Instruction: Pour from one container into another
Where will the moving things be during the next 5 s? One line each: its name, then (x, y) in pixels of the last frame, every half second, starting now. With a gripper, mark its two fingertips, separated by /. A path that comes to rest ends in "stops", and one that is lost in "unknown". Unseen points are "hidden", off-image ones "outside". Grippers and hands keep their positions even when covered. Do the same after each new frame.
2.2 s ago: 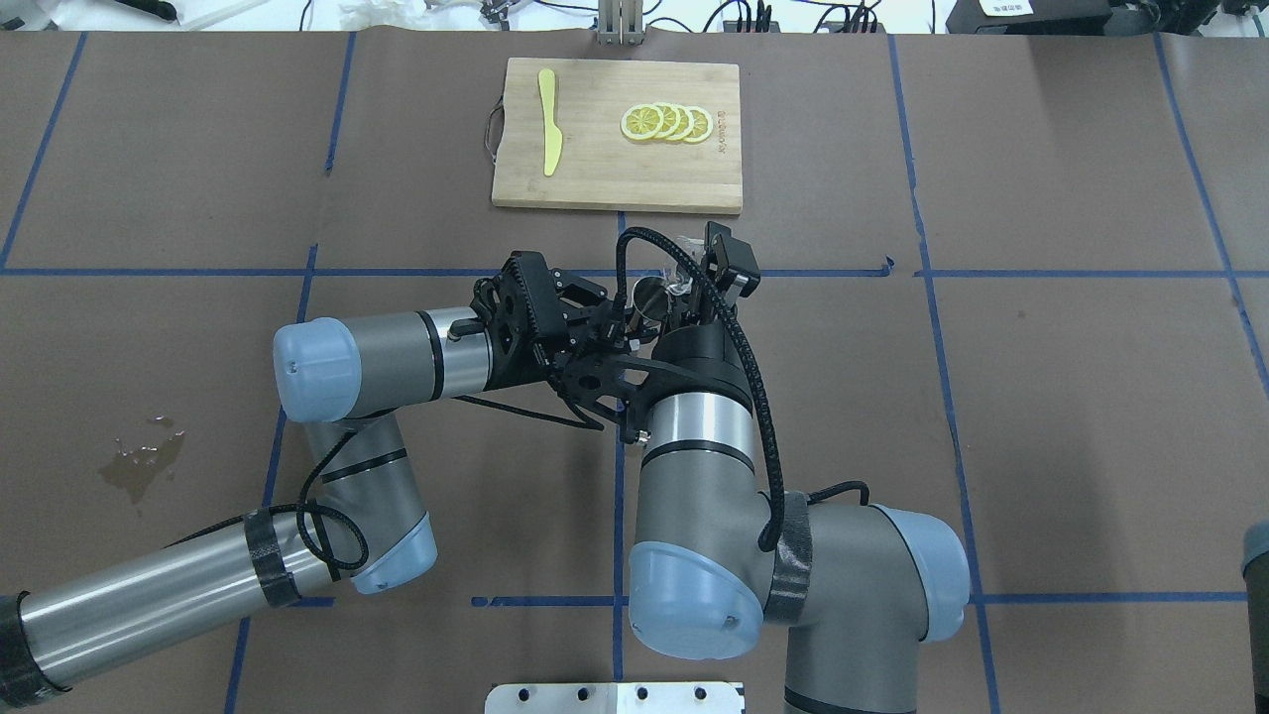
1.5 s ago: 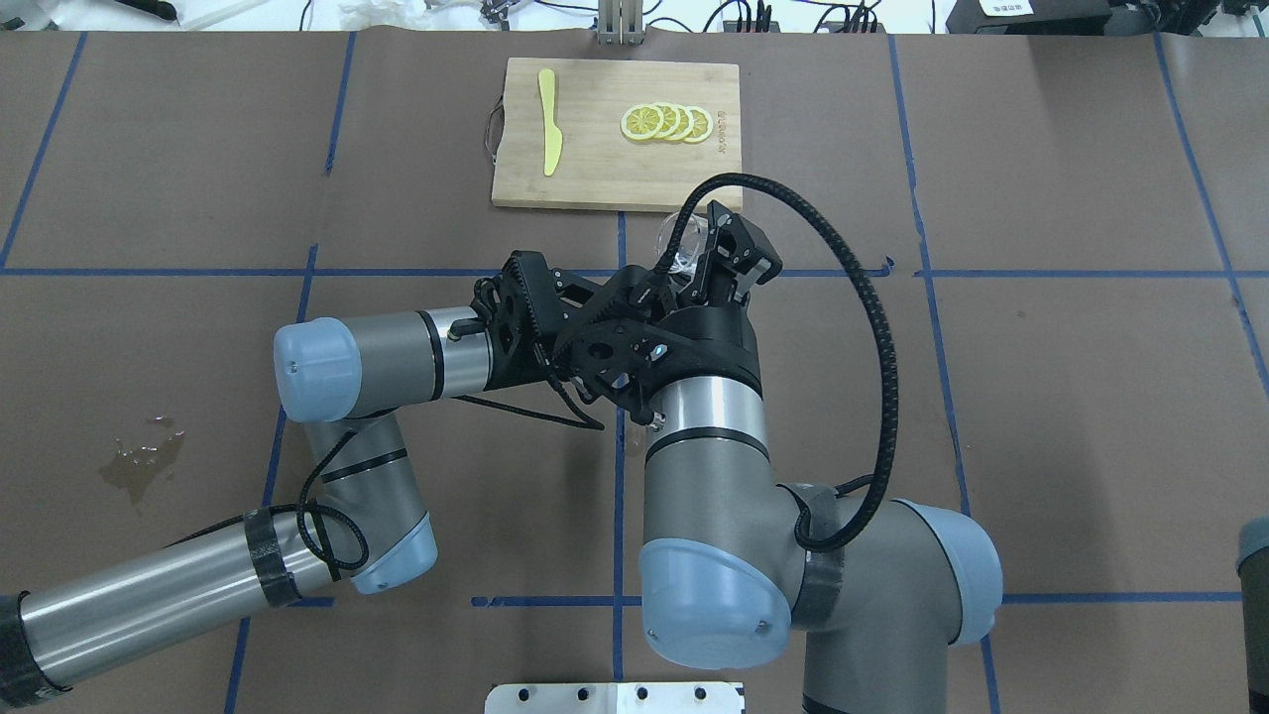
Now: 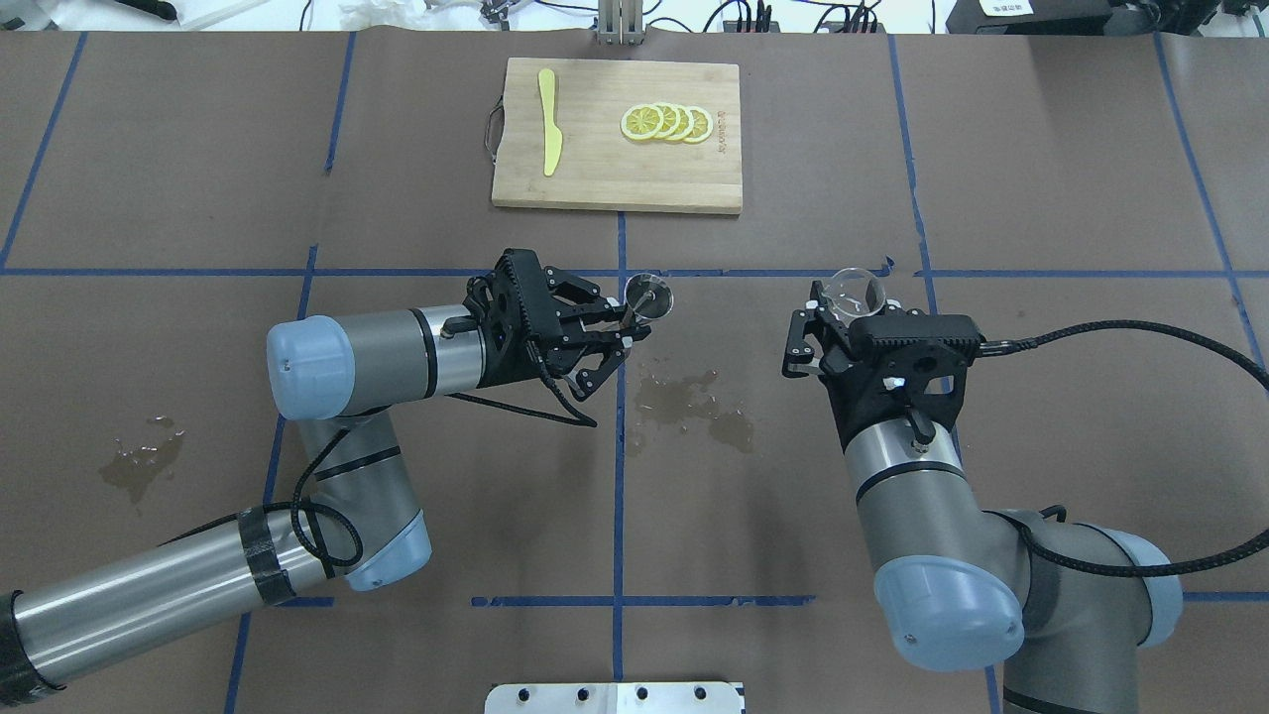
steel double-cone jigger: (642, 309) (636, 301) (630, 293) (537, 251) (380, 217) (213, 212) (128, 223) (141, 301) (164, 360) (187, 384) (210, 400)
small clear glass beaker: (853, 299) (870, 316) (887, 332) stops
robot's left gripper: (645, 316)/(652, 333) (644, 316)/(651, 334) (641, 302)/(649, 318) (557, 253)/(569, 266) (394, 213)/(408, 221) (225, 202)/(242, 205) (137, 223)/(155, 224) (148, 299)/(166, 300) (175, 355)/(193, 357) (196, 379)/(213, 381) (217, 394)/(234, 397)
robot's right gripper: (820, 284)/(870, 283) (875, 312)/(923, 314) (866, 316)/(913, 318) (853, 314)/(900, 316) stops

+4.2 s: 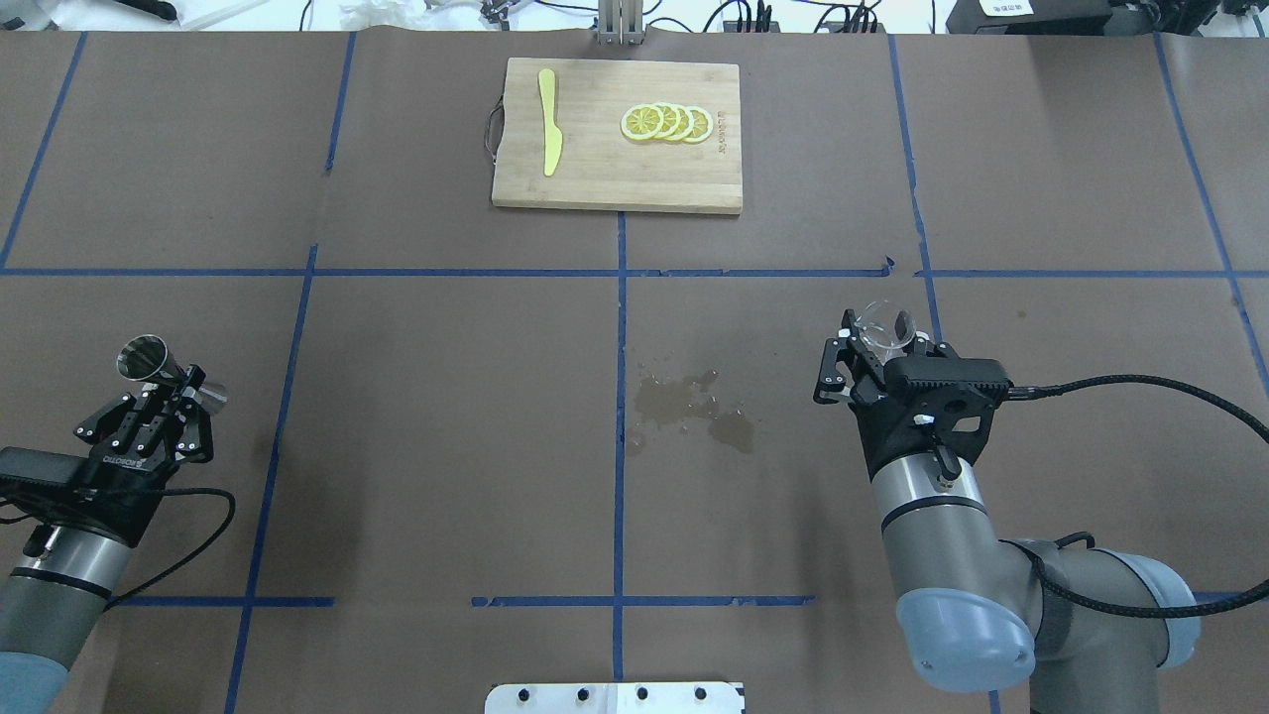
steel double-cone jigger: (171, 373) (194, 389) (218, 405) (232, 413) (231, 413) (227, 413) (226, 413) (226, 412) (223, 410) (219, 408) (211, 405)
robot's left gripper: (181, 366)/(199, 368) (204, 383)/(221, 386) (225, 399)/(242, 402) (245, 406)/(261, 409) (240, 406)/(256, 409) (236, 405)/(252, 408) (234, 405)/(251, 408) (235, 405)/(252, 408) (237, 403)/(253, 406) (228, 399)/(245, 402) (219, 395)/(237, 397)

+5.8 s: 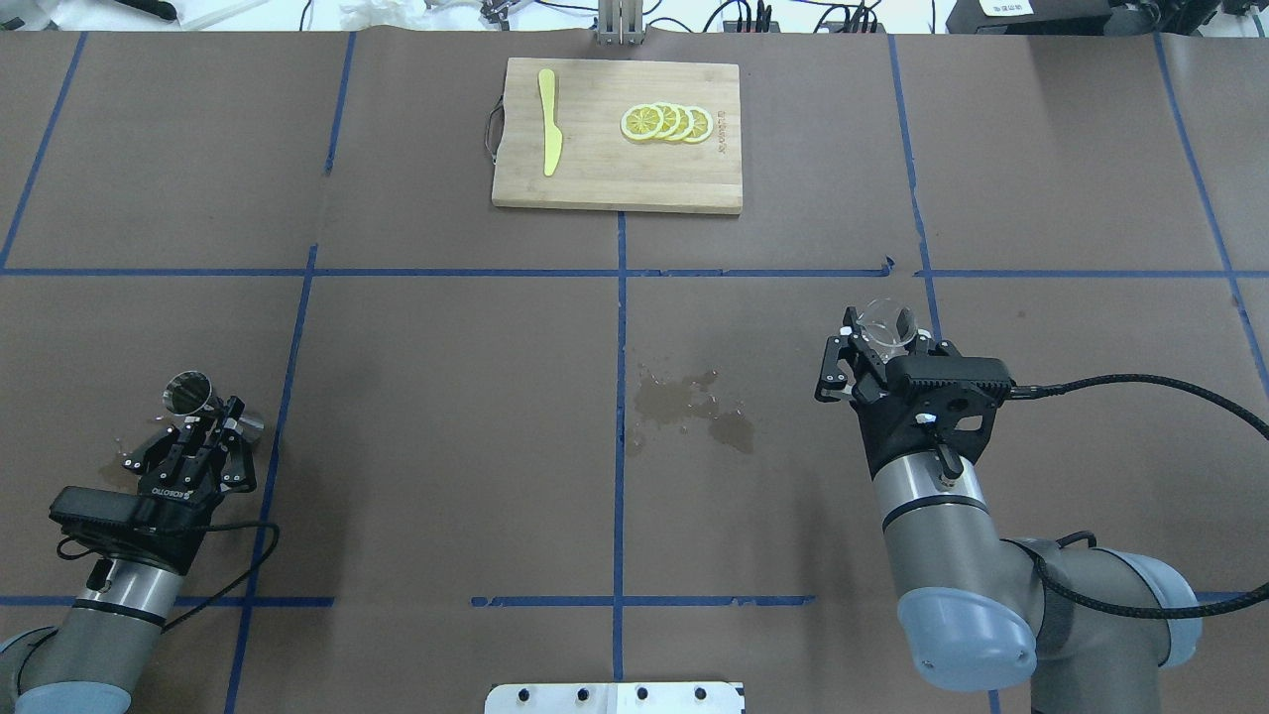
robot's left gripper: (224, 400)/(241, 402) (228, 401)/(247, 404) (227, 401)/(253, 405) (221, 401)/(257, 406) (185, 399)/(260, 407) (167, 381)/(242, 385) (125, 367)/(203, 377) (107, 335)/(185, 363) (58, 247)/(129, 304) outside/(20, 243) outside

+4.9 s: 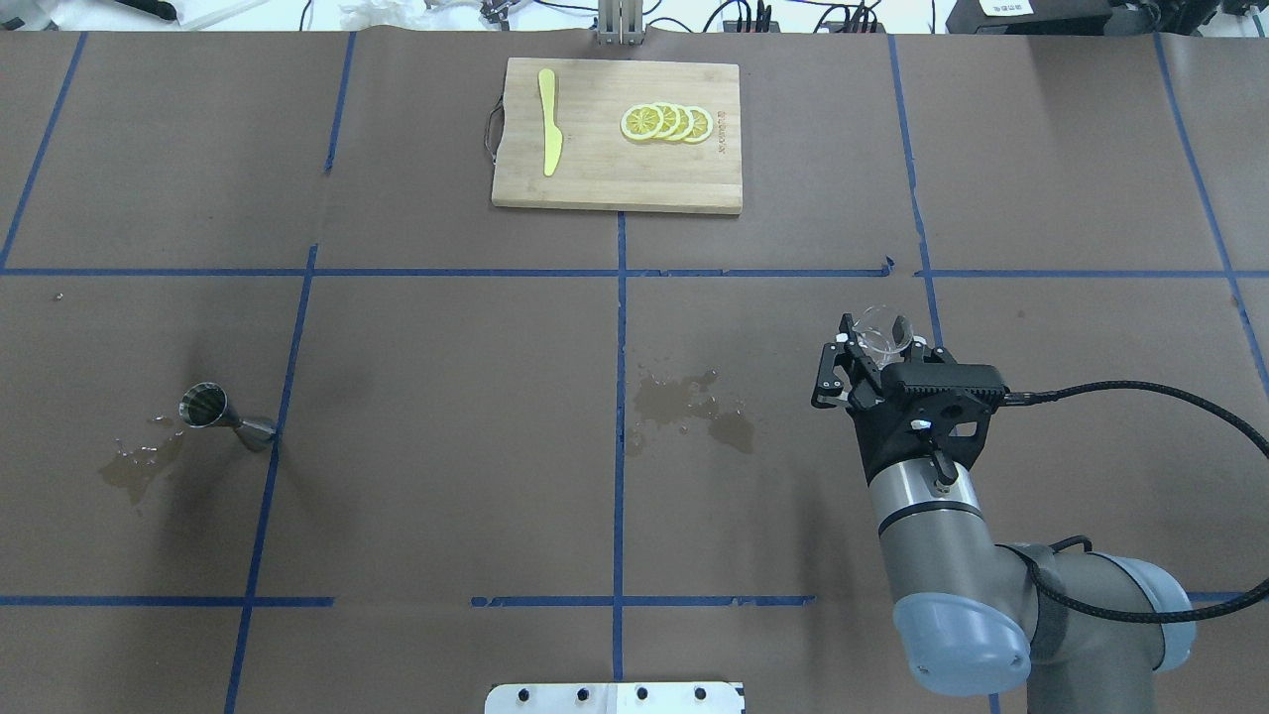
small clear glass beaker: (876, 337) (876, 337) (876, 337) (876, 337) (872, 336) (884, 343) (937, 356) (952, 370) (966, 384) (975, 392) (977, 394)
robot's right gripper: (848, 317)/(895, 318) (847, 317)/(895, 319) (847, 317)/(894, 319) (845, 317)/(892, 319) (838, 314)/(885, 316) (860, 322)/(905, 325) (914, 331)/(958, 333) (928, 351)/(971, 354) (942, 365)/(982, 368) (952, 370)/(992, 372) (952, 373)/(992, 375)

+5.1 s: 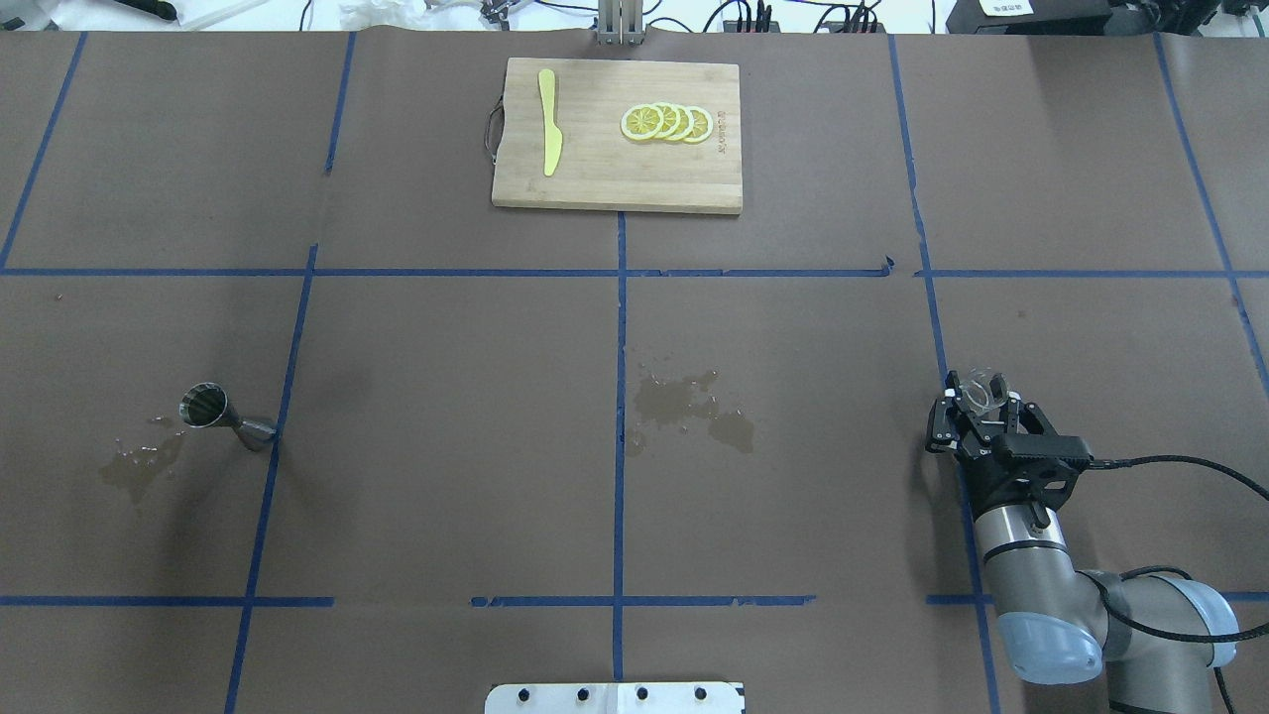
robot's right gripper: (952, 373)/(992, 375) (952, 374)/(992, 376) (951, 376)/(991, 378) (939, 379)/(1003, 383) (928, 373)/(1004, 376) (939, 361)/(1021, 359) (940, 327)/(1025, 322) (982, 274)/(1067, 261) (1091, 261)/(1174, 231) outside outside

